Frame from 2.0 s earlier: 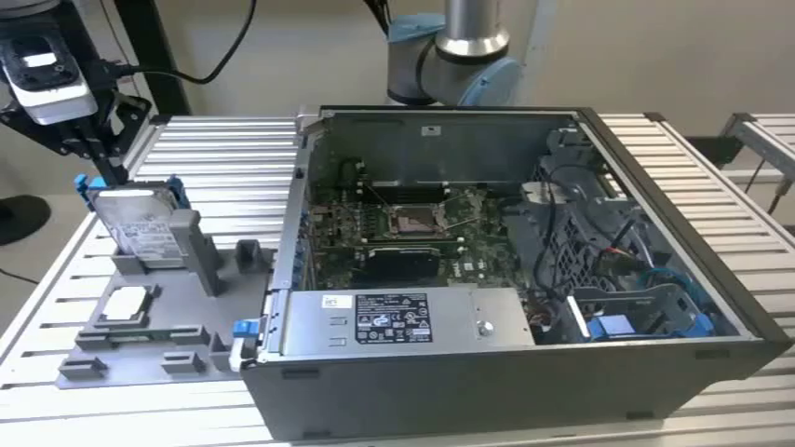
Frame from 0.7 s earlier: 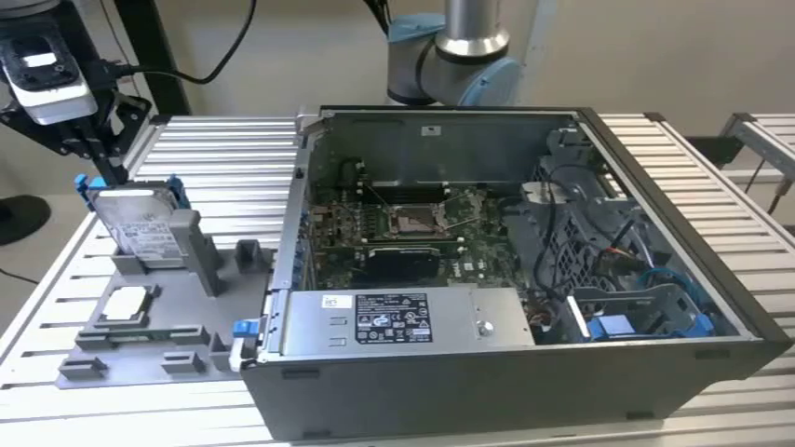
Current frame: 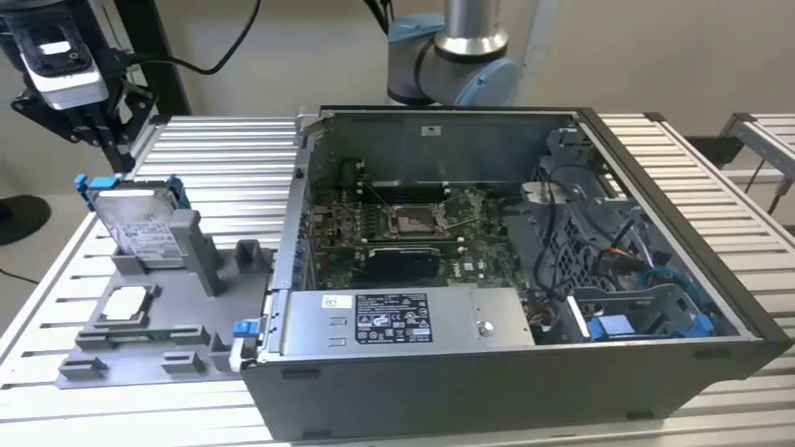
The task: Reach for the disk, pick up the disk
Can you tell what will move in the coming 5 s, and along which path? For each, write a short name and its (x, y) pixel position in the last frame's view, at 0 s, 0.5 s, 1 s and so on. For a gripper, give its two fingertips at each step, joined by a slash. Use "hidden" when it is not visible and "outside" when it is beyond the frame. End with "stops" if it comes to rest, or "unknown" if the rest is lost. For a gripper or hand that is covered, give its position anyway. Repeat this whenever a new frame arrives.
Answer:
gripper: (129, 170)/(129, 170) (120, 169)/(120, 169) (108, 170)/(108, 170) (98, 170)/(98, 170) stops

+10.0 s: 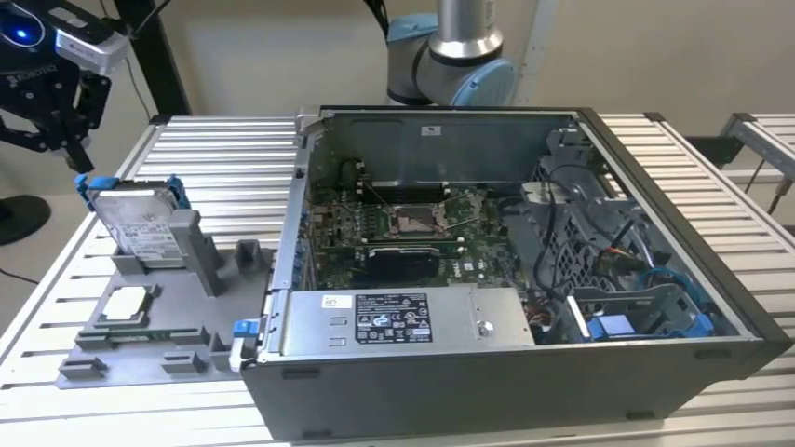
gripper: (86, 170)/(86, 170) (86, 170)/(86, 170) (87, 171)/(87, 171) (90, 171)/(90, 171) (92, 171)/(92, 171) (93, 171)/(93, 171) (97, 171)/(97, 171) (99, 171)/(99, 171) (99, 171)/(99, 171) (99, 171)/(99, 171) (112, 139)/(73, 187)

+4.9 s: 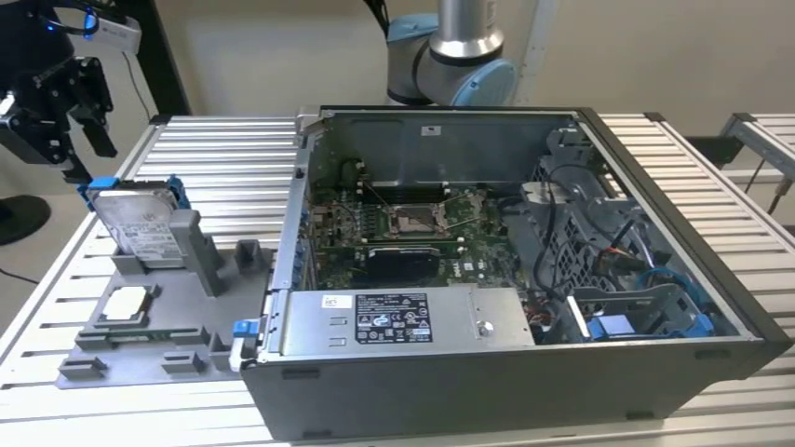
gripper: (112, 139)/(73, 187) (113, 140)/(73, 189) (116, 146)/(78, 195) (120, 152)/(82, 201) (123, 156)/(87, 204) (127, 158)/(93, 205) (130, 163)/(97, 211) (131, 171)/(98, 220) (134, 177)/(102, 226) (137, 182)/(106, 231) (140, 188)/(110, 236)

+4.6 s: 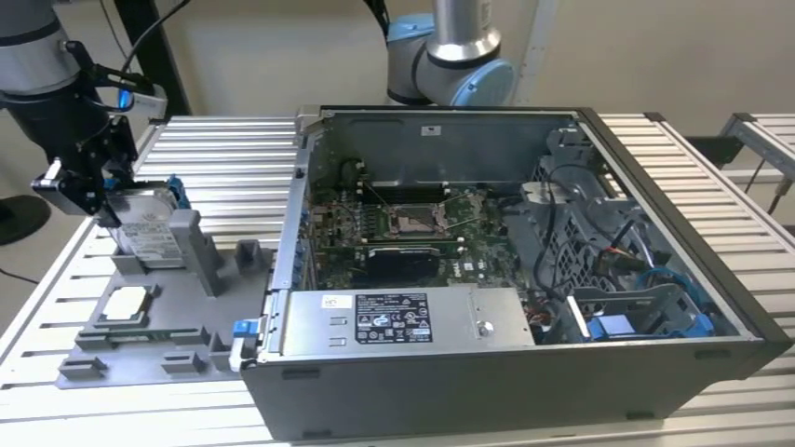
gripper: (138, 183)/(107, 232) (141, 189)/(110, 237) (143, 193)/(114, 242) (144, 196)/(115, 244) (145, 195)/(116, 244) (135, 225)/(135, 225) stops

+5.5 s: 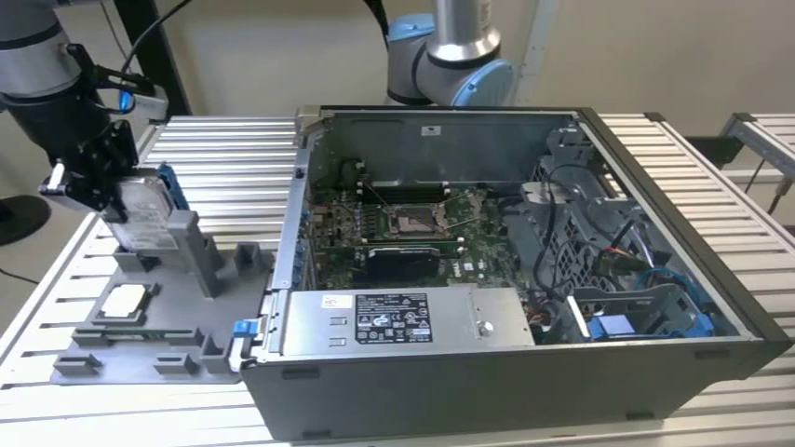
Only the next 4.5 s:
hard disk in blue caddy: (139, 211) (136, 204) (134, 196) (130, 183) (126, 169) (120, 153) (111, 136) (102, 119) (91, 96) (82, 77)
gripper: (129, 212)/(129, 212) (123, 203)/(123, 203) (119, 196)/(119, 196) (112, 184)/(112, 184) (103, 169)/(103, 169) (93, 153)/(93, 153) (83, 136)/(83, 136) (72, 118)/(72, 118) (60, 97)/(60, 97) (47, 76)/(47, 76)

